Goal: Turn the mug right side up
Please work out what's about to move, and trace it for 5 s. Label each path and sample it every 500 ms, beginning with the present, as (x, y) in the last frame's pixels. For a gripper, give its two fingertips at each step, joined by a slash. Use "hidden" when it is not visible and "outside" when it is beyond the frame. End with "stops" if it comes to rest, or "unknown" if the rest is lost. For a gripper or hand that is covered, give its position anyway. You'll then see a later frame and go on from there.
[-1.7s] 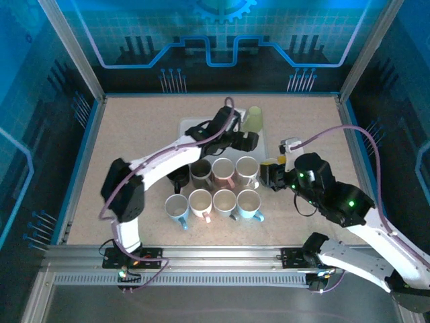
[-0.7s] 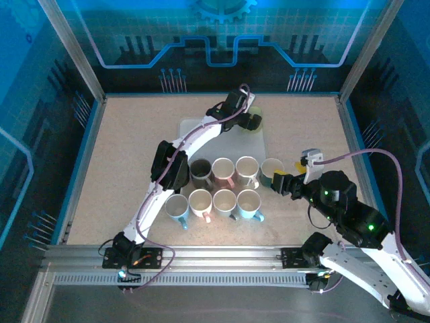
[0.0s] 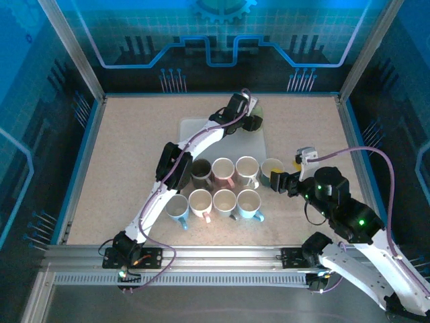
light green mug: (253, 120) (253, 120) (252, 120) (245, 118) (240, 105) (234, 97) (233, 105) (232, 116) (231, 122) (236, 130) (251, 152)
robot's left gripper: (249, 113)/(261, 118) (250, 114)/(261, 120) (248, 118)/(259, 124) (241, 116)/(253, 120) (233, 101)/(245, 100) (228, 92)/(233, 87) (232, 110)/(230, 104) (228, 118)/(227, 115) (228, 125)/(226, 121) (227, 134)/(226, 130) (192, 152)/(204, 161)
robot's right gripper: (273, 169)/(292, 163) (272, 170)/(292, 164) (274, 170)/(293, 164) (274, 170)/(294, 164) (273, 170)/(293, 165) (261, 167)/(278, 163) (241, 146)/(251, 147) (234, 136)/(238, 137) (229, 140)/(231, 141) (232, 147)/(233, 147) (269, 166)/(271, 166)

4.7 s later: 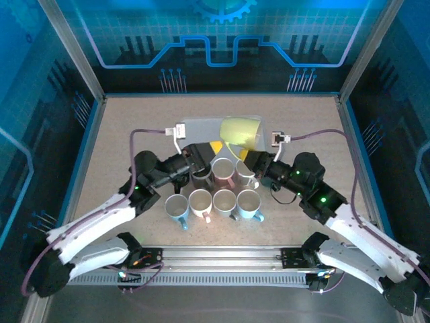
light green mug: (240, 135) (259, 163) (278, 192) hidden hidden hidden hidden (273, 205) stops
robot's left gripper: (219, 143)/(221, 143) (185, 157)/(200, 168) (183, 159)/(200, 173) (183, 159)/(200, 174) (183, 160)/(200, 175) (183, 160)/(200, 175) (183, 160)/(200, 175) (180, 152)/(202, 162) (141, 128)/(166, 129) (133, 152)/(155, 148) (140, 148)/(163, 147)
robot's right gripper: (242, 151)/(243, 151) (287, 183)/(290, 183) (293, 212)/(296, 211) (287, 215)/(289, 214) (282, 221)/(285, 220) (276, 221)/(282, 220) (275, 221)/(287, 219) (266, 203)/(292, 195) (258, 133)/(288, 127) (300, 146)/(325, 149) (285, 157)/(307, 157)

